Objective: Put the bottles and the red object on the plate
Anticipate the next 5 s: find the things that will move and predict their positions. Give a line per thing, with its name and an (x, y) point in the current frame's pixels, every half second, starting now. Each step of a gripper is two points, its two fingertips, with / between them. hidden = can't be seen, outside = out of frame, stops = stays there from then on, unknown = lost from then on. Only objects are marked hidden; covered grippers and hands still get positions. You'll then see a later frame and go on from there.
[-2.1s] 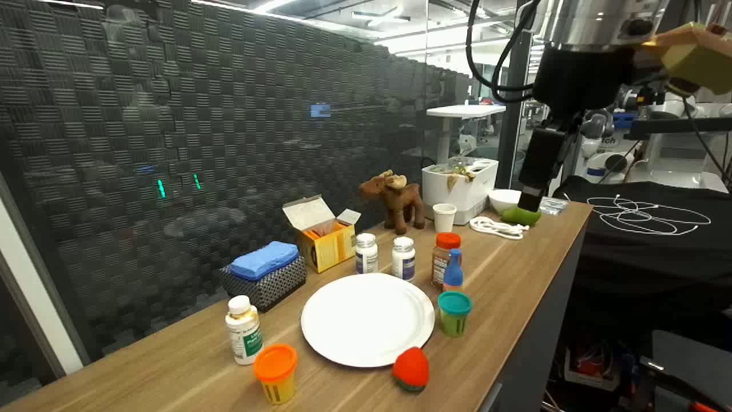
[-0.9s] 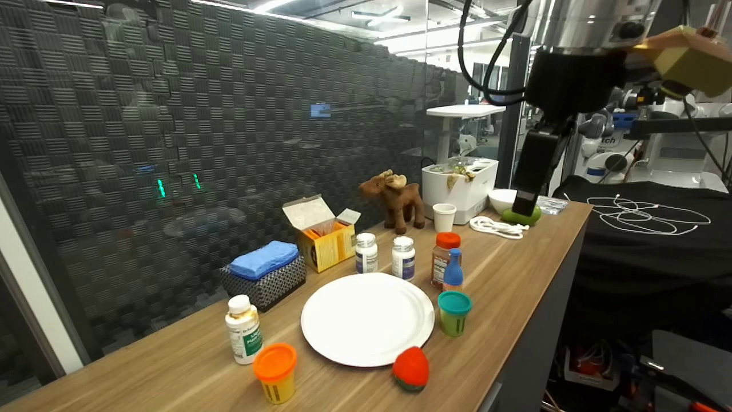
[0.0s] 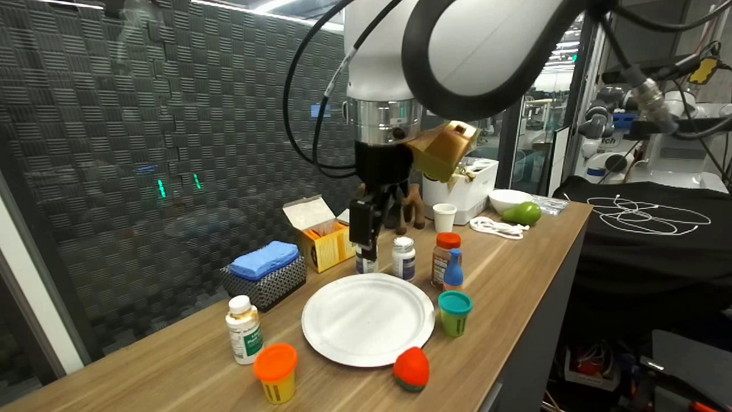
white pill bottle with purple label: (366, 254) (366, 254) (367, 254) (368, 253) (368, 251) (370, 234) (371, 240) (356, 275) (337, 298) (335, 304) (334, 310)
gripper: (393, 226)/(371, 257) (375, 221)/(352, 248) (382, 228)/(360, 253) (378, 227)/(356, 251) (373, 235)/(359, 250) (372, 218)/(360, 229) (371, 209)/(358, 223) (359, 261)/(344, 277) (338, 275)/(321, 290) (339, 286)/(321, 303) (352, 242)/(317, 270)

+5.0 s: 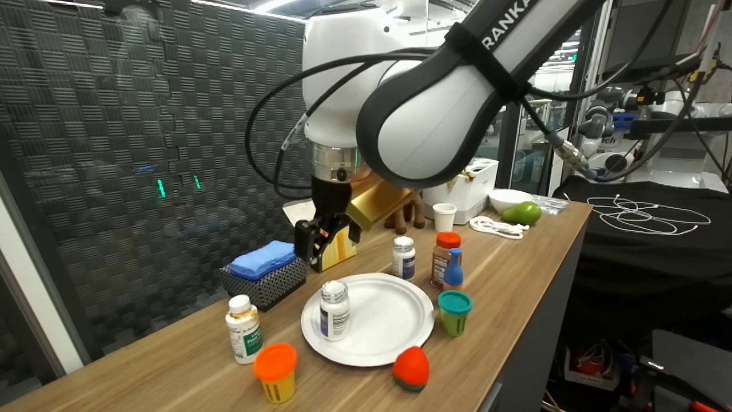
white pill bottle with purple label: (403, 259) (403, 259) (403, 259) (403, 259) (402, 257) (391, 253) (367, 251) (354, 277) (341, 292) (338, 295) (335, 294)
gripper: (352, 242)/(317, 270) (389, 212)/(360, 236) (409, 223)/(379, 244) (417, 237)/(386, 257) (410, 243)/(390, 254) (399, 226)/(384, 236) (371, 231)/(354, 241) (357, 256)/(338, 268) (346, 269)/(326, 281) (343, 275)/(322, 285) (349, 264)/(320, 277)

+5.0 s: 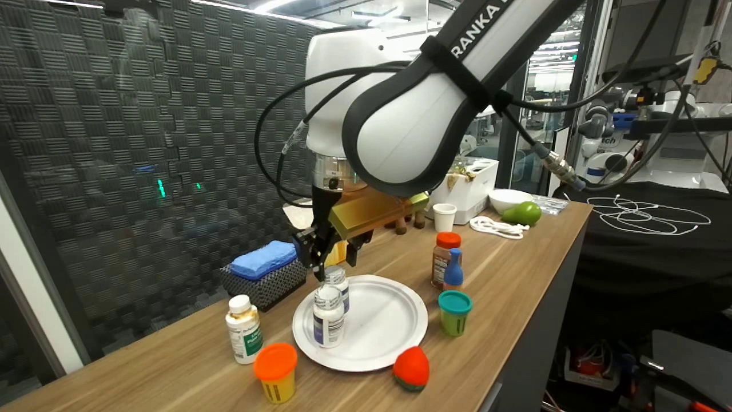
spice bottle with red lid: (446, 260) (446, 260) (446, 260) (446, 260) (446, 260) (444, 257) (431, 245) (418, 232) (399, 259) (379, 294) (365, 314)
gripper: (349, 264)/(320, 277) (377, 191)/(336, 205) (450, 177)/(412, 193) (462, 218)/(425, 237) (458, 232)/(422, 250) (461, 234)/(427, 253) (453, 241)/(434, 251) (430, 214)/(411, 223) (404, 237)/(382, 248) (386, 279)/(363, 293) (369, 290)/(346, 304)

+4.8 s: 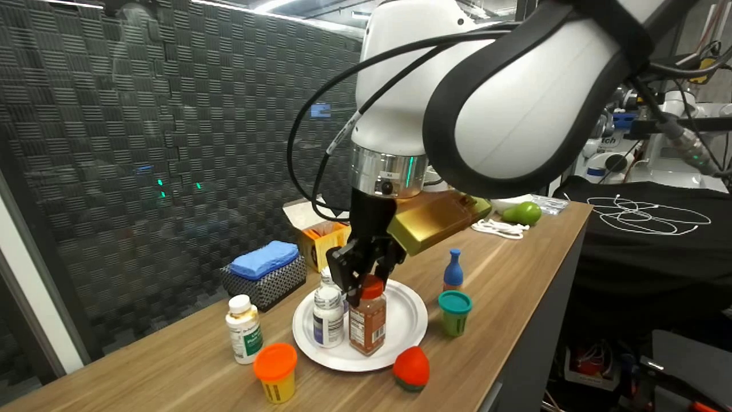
spice bottle with red lid: (367, 316) (363, 312) (359, 307) (354, 303) (351, 299) stops
gripper: (376, 289)/(353, 303) (362, 284)/(340, 299) (362, 281)/(342, 297) (360, 278)/(342, 295) (356, 274)/(338, 291) (359, 262)/(327, 291) (332, 251)/(286, 284) (291, 285)/(238, 329) (246, 284)/(186, 325) (252, 270)/(199, 304) (247, 283)/(224, 300)

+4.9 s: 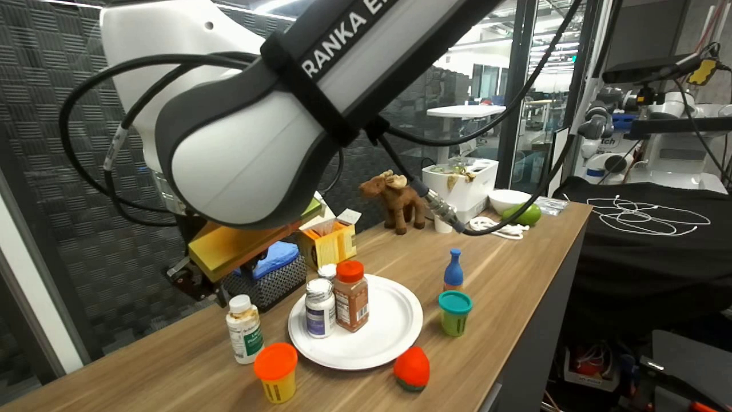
white bottle with green label: (244, 331) (244, 331) (244, 331) (244, 331) (245, 330) (248, 321) (228, 271) (281, 208) (332, 185) (375, 223) (375, 253)
gripper: (248, 282)/(220, 301) (249, 279)/(228, 294) (268, 267)/(218, 302) (278, 273)/(228, 310) (259, 296)/(232, 314) (258, 296)/(240, 308) (239, 242)/(220, 250) (278, 146)/(262, 152) (349, 163)/(336, 169) (384, 202)/(372, 209) (384, 231)/(371, 238)

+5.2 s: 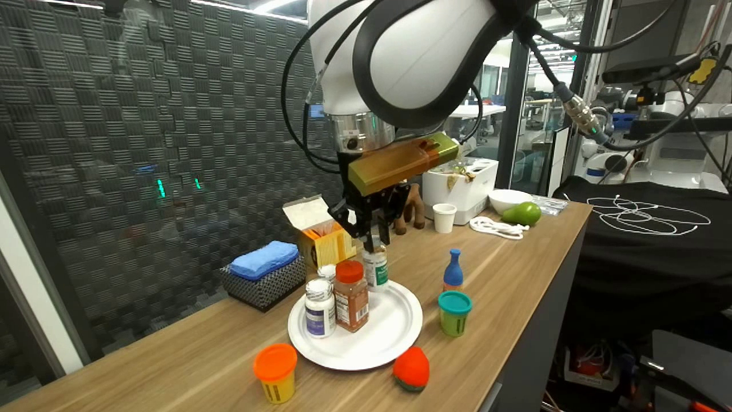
white bottle with green label: (375, 264) (365, 280) stops
gripper: (383, 243)/(370, 249) (373, 259)/(359, 265) (372, 262)/(358, 267) (372, 258)/(349, 265) (392, 200)/(348, 212) (440, 193)/(392, 200) (485, 218)/(437, 233) (498, 232)/(453, 252) (503, 242)/(458, 264) (495, 272)/(448, 291) (485, 300)/(435, 315)

